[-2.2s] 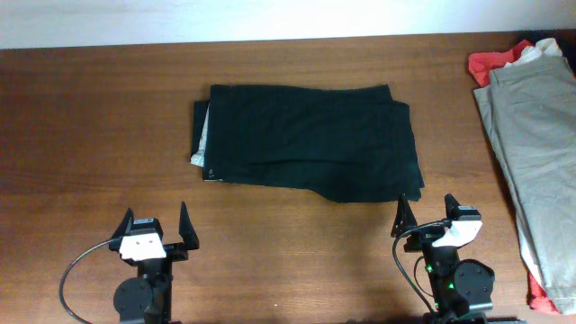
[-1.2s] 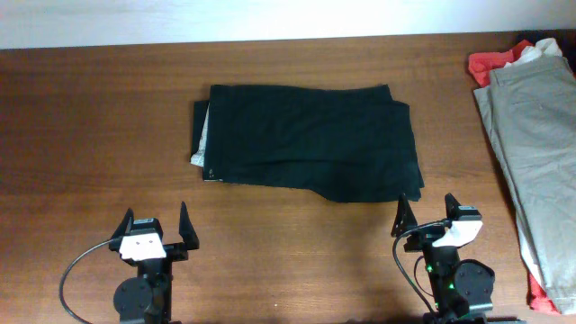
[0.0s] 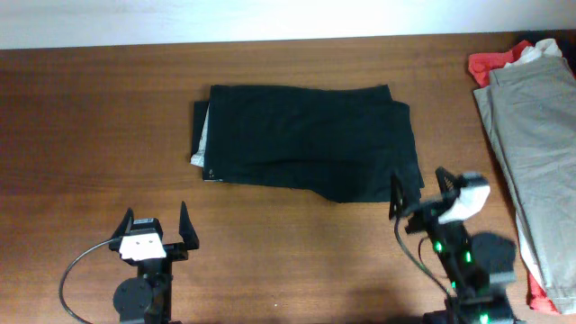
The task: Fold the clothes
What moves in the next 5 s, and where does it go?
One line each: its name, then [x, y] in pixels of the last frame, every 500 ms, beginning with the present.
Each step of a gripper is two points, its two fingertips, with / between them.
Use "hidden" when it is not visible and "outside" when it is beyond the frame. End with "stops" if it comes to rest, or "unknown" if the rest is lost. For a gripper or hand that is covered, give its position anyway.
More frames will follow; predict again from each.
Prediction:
black shorts: [308, 141] [308, 141] [308, 141] [312, 140] [304, 127] [269, 138] [259, 150] [306, 154] [365, 163] [370, 166] [328, 169]
left gripper: [130, 208]/[184, 202] [176, 140]/[194, 161] [206, 119]/[201, 146] [219, 142]/[215, 154] [229, 118]/[227, 125] [208, 84]/[204, 109] [196, 82]/[186, 117] [214, 104]/[188, 130] [249, 132]/[208, 149] [268, 145]/[248, 157] [229, 145]/[225, 150]
right gripper: [394, 176]/[439, 168] [389, 180]/[407, 159] [385, 183]/[387, 153] [384, 184]/[386, 155] [380, 184]/[382, 160] [368, 176]/[370, 157] [369, 167]/[369, 154] [408, 168]/[408, 160] [459, 186]/[454, 166] [461, 200]/[444, 164] [438, 194]/[415, 164]

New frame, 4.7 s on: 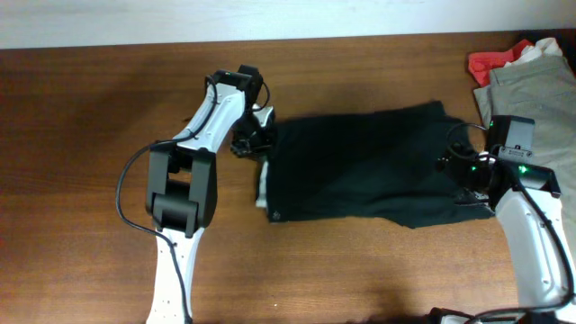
black shorts: [371, 167] [299, 171] [288, 169] [279, 153] [333, 155] [252, 136] [248, 137] [248, 137] [248, 137] [227, 142] [249, 138]
left gripper: [268, 148]/[263, 153] [203, 143]/[200, 148] [192, 146]/[187, 150] [209, 102]/[204, 106] [306, 110]/[301, 113] [169, 106]/[165, 110] [144, 113]/[130, 132] [144, 130]/[122, 159] [153, 142]/[135, 164] [126, 138]/[121, 147] [175, 110]/[171, 115]
right gripper: [459, 200]/[439, 164] [425, 191]/[400, 164] [419, 189]/[392, 165] [408, 189]/[380, 165] [402, 189]/[373, 167] [399, 189]/[367, 165] [399, 189]/[367, 165] [399, 190]/[366, 165] [399, 190]/[365, 165] [398, 190]/[364, 165] [393, 189]/[361, 164]

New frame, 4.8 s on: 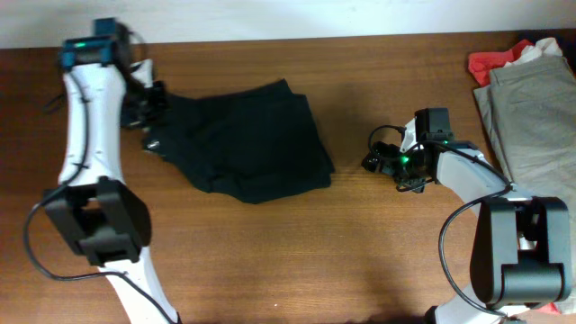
black shorts: [239, 140] [267, 133] [294, 127] [296, 130] [290, 129] [287, 130] [293, 132] [290, 130] [293, 134] [300, 141] [305, 146]
left gripper: [158, 114]/[154, 120] [208, 102]/[204, 107] [256, 91]/[253, 95] [281, 100]/[278, 104] [261, 94]/[257, 98] [264, 97]/[260, 102] [301, 96]/[285, 110] [259, 94]/[231, 103] [241, 95]/[213, 102] [256, 97]/[232, 105] [267, 101]/[245, 112]
right gripper: [398, 190]/[364, 165] [384, 186]/[356, 163] [372, 183]/[350, 162] [387, 181]/[359, 164] [394, 182]/[362, 167] [394, 183]/[362, 167] [394, 183]/[361, 167] [380, 159]/[356, 145] [366, 140]/[349, 125] [355, 129]/[344, 112] [354, 127]/[346, 110]

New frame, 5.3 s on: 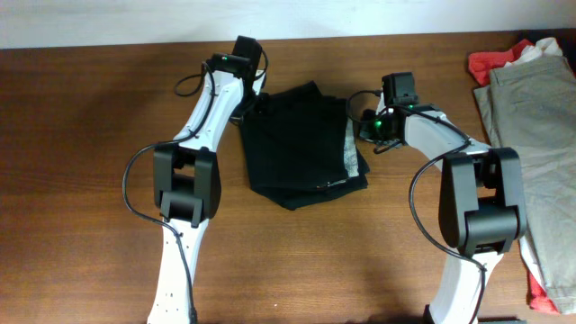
black shorts: [302, 146] [302, 146] [259, 139] [130, 120] [82, 106] [83, 99] [94, 91] [100, 86] stops
left gripper: [265, 107]/[241, 121] [253, 107]/[229, 118] [217, 137]/[198, 152] [91, 153]/[83, 161] [55, 149]/[51, 157] [63, 142]/[60, 150] [77, 131]/[73, 139] [86, 119]/[79, 134] [81, 97]/[61, 131] [76, 64]/[38, 111] [84, 62]/[38, 114]
right gripper: [371, 144]/[360, 130] [400, 112]/[391, 94] [454, 110]/[437, 95] [454, 110]/[437, 95] [454, 110]/[437, 95] [454, 110]/[437, 95] [454, 110]/[437, 95] [454, 110]/[437, 95] [454, 110]/[437, 95] [445, 127]/[429, 109] [418, 177]/[405, 154]

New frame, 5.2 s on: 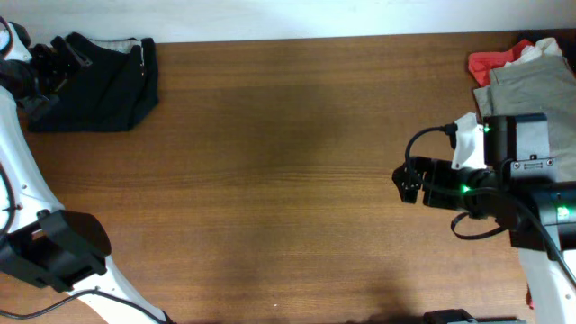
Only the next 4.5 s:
left gripper: [88, 61]/[38, 115] [88, 61]/[38, 115] [88, 61]/[38, 115] [97, 55]/[57, 107] [144, 26]/[154, 67] [148, 74]/[176, 100] [141, 142]/[179, 150] [135, 210]/[183, 200] stops
right gripper: [405, 201]/[394, 175] [401, 201]/[420, 181] [396, 197]/[443, 188] [403, 194]/[450, 192] stops

